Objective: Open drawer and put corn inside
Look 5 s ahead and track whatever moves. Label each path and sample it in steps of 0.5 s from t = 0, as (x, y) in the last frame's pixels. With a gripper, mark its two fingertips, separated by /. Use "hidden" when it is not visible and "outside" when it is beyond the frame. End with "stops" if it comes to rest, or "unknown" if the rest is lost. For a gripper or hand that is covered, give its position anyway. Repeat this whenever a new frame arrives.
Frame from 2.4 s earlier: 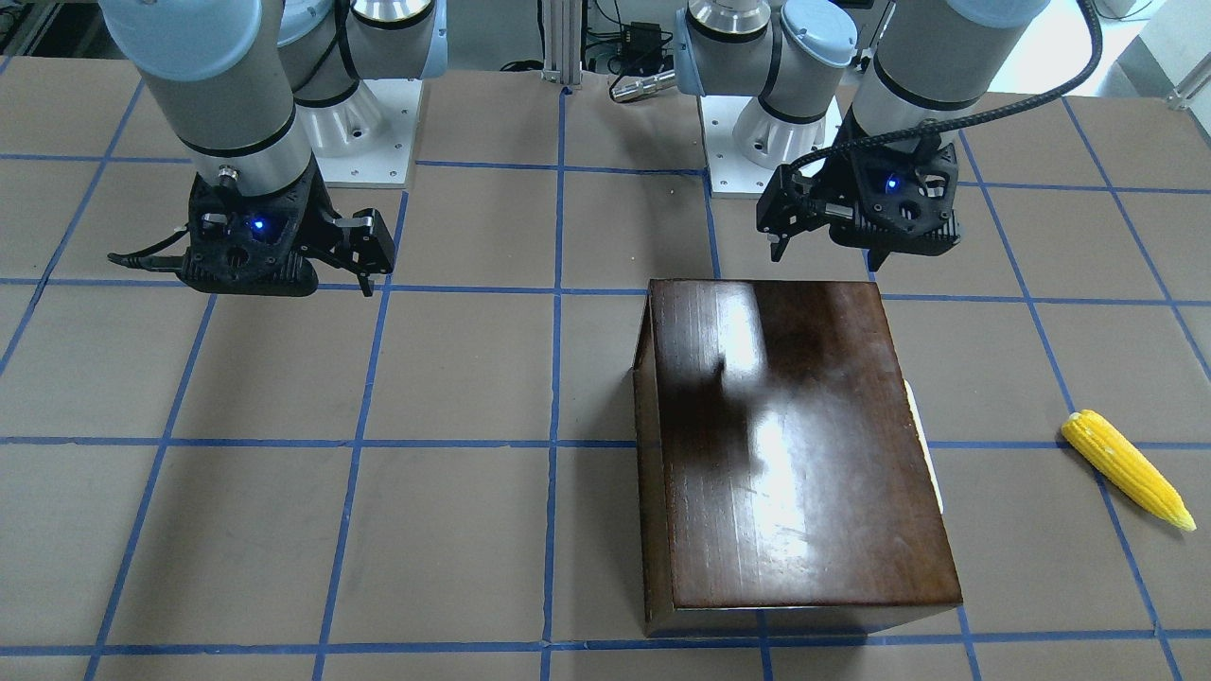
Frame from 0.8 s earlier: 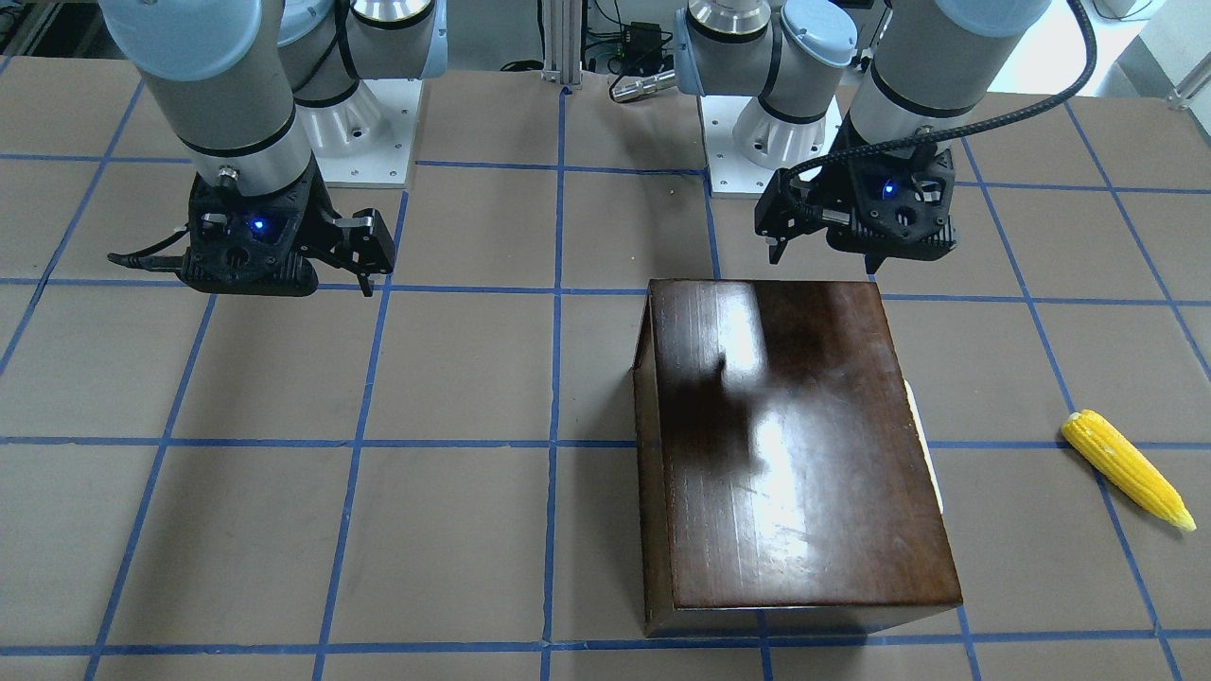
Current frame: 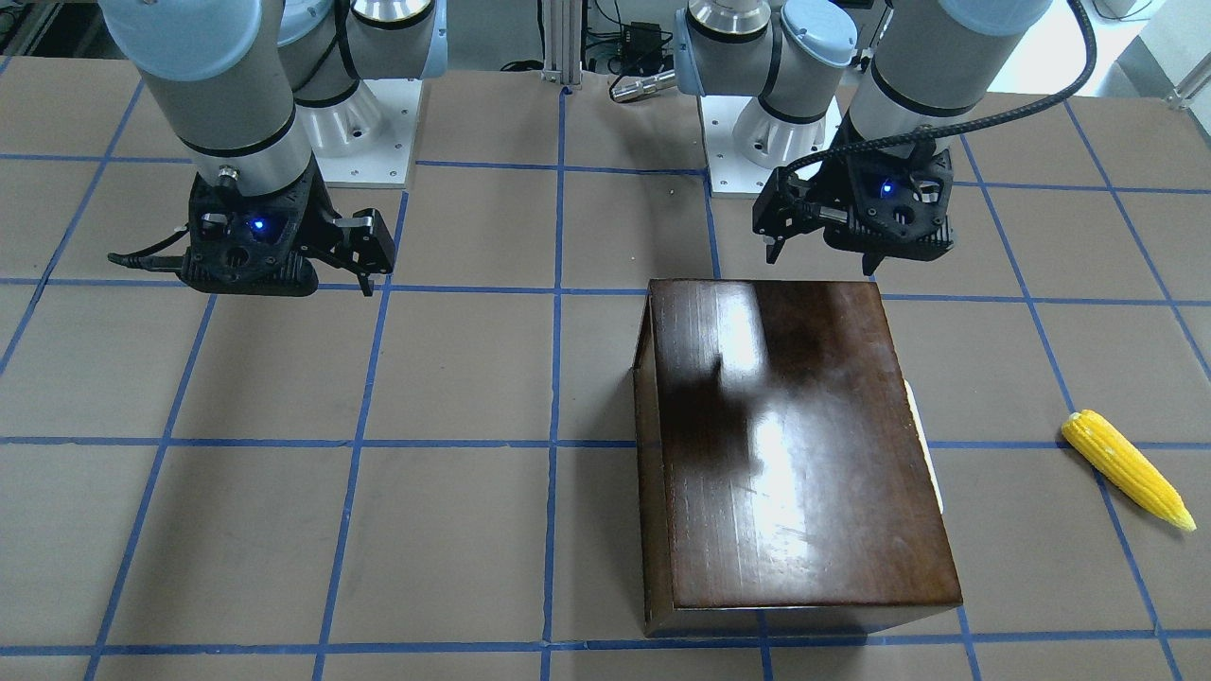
robot's left gripper: (859, 271)/(772, 260) (879, 286)/(790, 277) (970, 312)/(889, 308) (1037, 367)/(960, 354) (1037, 428)/(962, 407) (1009, 456)/(940, 431) (994, 460)/(928, 436) (978, 460)/(916, 441) (966, 465)/(907, 447) stops

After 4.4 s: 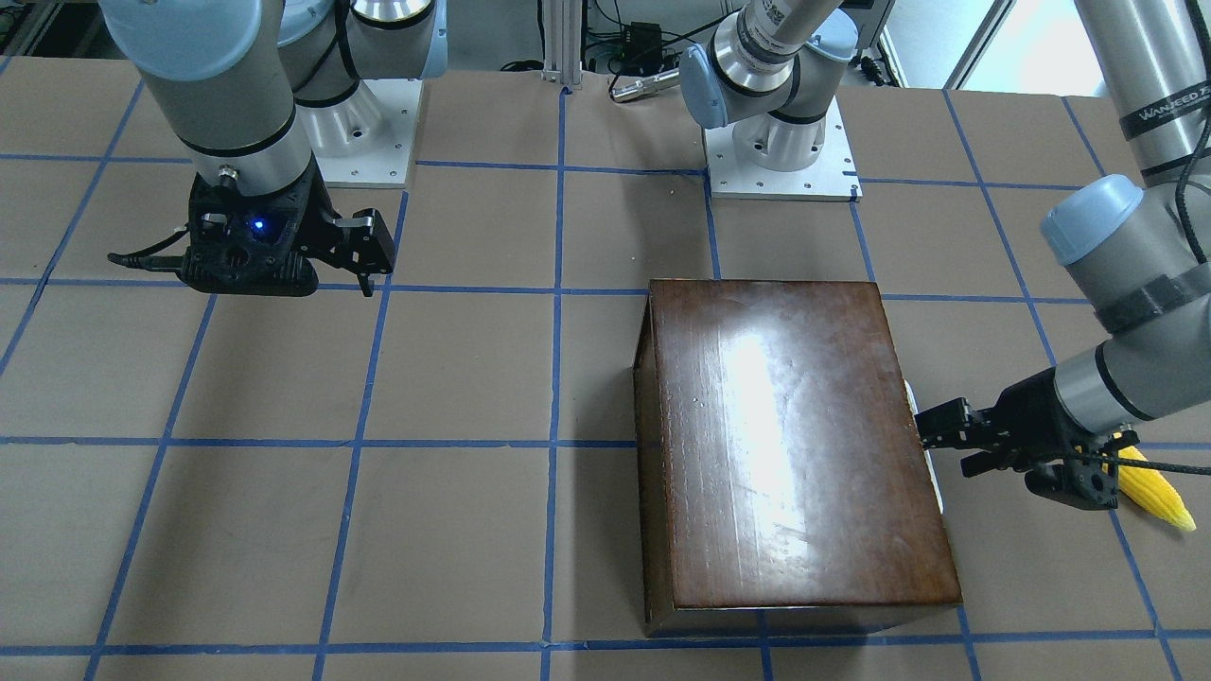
wooden drawer with white handle: (904, 450) (907, 450) (912, 450) (924, 451) (936, 452) (945, 452) (947, 452) (950, 452) (953, 452) (959, 453) (965, 454)
robot's left gripper: (958, 468)/(901, 450) (961, 471)/(904, 453) (984, 470)/(927, 455) (996, 466)/(940, 452) (1014, 461)/(958, 449) (1030, 464)/(972, 452) (1037, 467)/(977, 453) (1041, 467)/(981, 452) (1042, 467)/(981, 452) (1053, 467)/(993, 453) (1068, 470)/(1007, 455)

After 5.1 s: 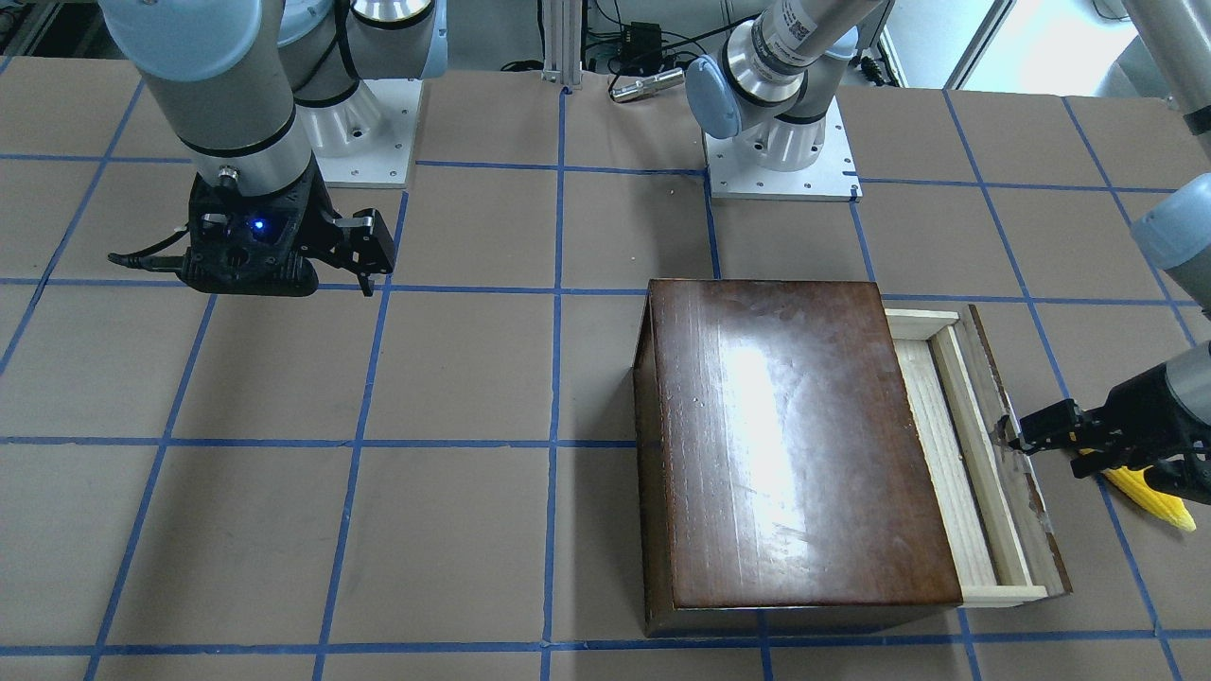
yellow corn cob: (1128, 469) (1128, 469) (1128, 469) (1128, 469) (1128, 469) (1128, 469) (1128, 469) (1128, 469) (1147, 464) (1172, 457) (1170, 456)
robot's left gripper: (1071, 470)/(1010, 455) (1082, 465)/(1020, 451) (1135, 460)/(1072, 456) (1190, 451)/(1139, 473) (1188, 460)/(1144, 492) (1167, 444)/(1128, 483) (1145, 438)/(1109, 478) (1132, 442)/(1098, 480) (1122, 453)/(1108, 469) (1167, 455)/(1156, 466) (1199, 447)/(1183, 457)

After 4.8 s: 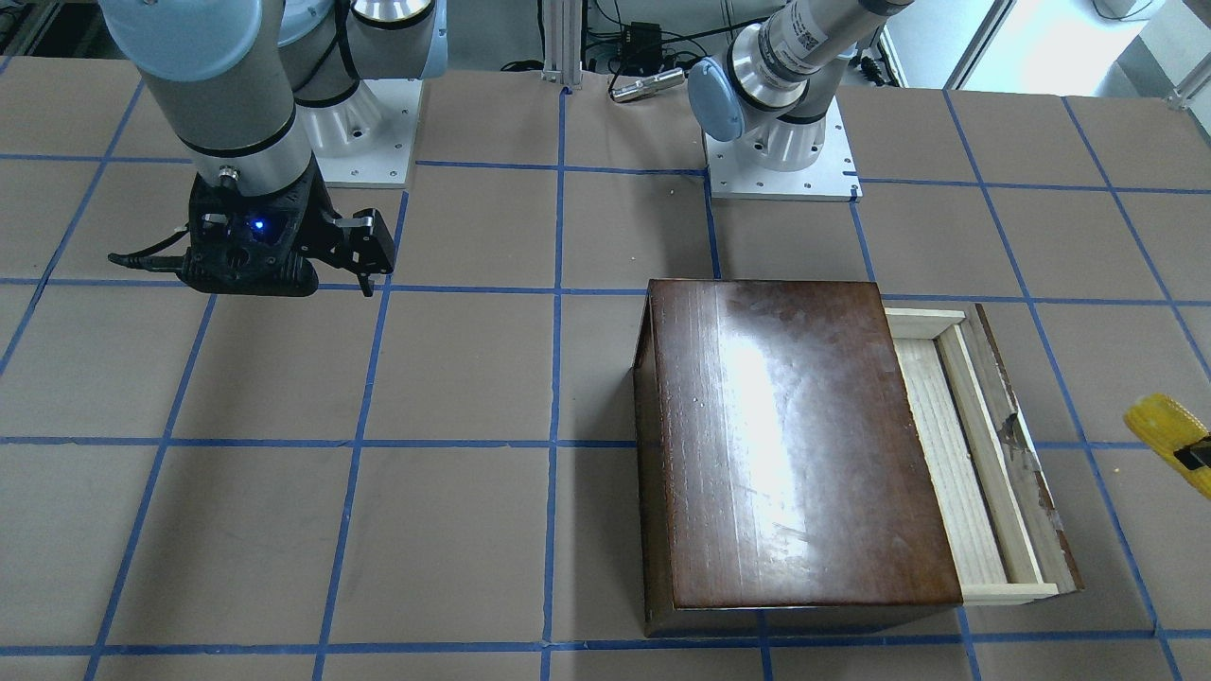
yellow corn cob: (1188, 452) (1130, 463) (1071, 474) (1013, 486) (988, 487) (966, 490) (957, 494) (973, 494) stops
robot's left gripper: (1196, 450)/(1182, 461) (1180, 439)/(1160, 446) (1086, 445)/(1062, 448) (1015, 459)/(991, 459) (979, 465)/(957, 463) (970, 467)/(940, 466) (1014, 462)/(933, 458) (1025, 439)/(937, 433) (961, 396)/(866, 384) (869, 349)/(777, 344) (836, 329)/(748, 325)

